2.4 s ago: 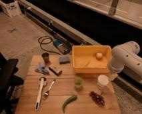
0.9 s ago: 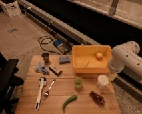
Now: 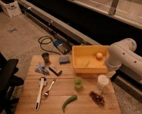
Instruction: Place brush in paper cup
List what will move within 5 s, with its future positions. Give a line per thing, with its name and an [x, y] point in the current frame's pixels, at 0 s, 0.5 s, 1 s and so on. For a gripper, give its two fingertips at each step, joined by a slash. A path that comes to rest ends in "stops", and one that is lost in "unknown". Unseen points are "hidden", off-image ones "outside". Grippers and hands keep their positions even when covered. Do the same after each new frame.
robot's right gripper: [109, 78]/[104, 65] [95, 78]/[87, 66] [87, 82]/[77, 71] [86, 81]/[76, 71] [72, 79]/[61, 72] [58, 79]/[46, 75] [50, 80]/[37, 78] [50, 81]/[37, 79] [48, 84]/[35, 82] [47, 87]/[34, 85] [46, 90]/[33, 89]

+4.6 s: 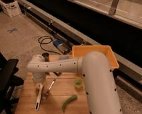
white dish brush: [41, 92] [41, 92] [40, 92] [39, 91] [45, 86] [50, 80] [62, 76] [70, 72] [73, 71] [75, 71] [90, 67]
robot's right gripper: [46, 88]/[34, 86] [45, 91]/[33, 89] [41, 91]/[37, 91] [40, 89]/[39, 89] [41, 84]/[40, 84] [51, 78]/[50, 78] [63, 73]/[62, 73] [74, 71]/[73, 71] [74, 71]/[73, 71] [77, 69]/[77, 69] [91, 67]/[90, 66]

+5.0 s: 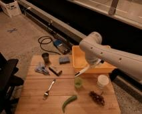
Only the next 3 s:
white dish brush: [90, 67] [97, 70] [96, 75] [94, 77] [94, 79] stops
robot's right gripper: [91, 67]/[90, 66] [99, 70]/[99, 69] [99, 75]/[98, 74] [96, 81]/[95, 75] [97, 86]/[94, 73] [97, 85]/[94, 72] [100, 78]/[97, 65]

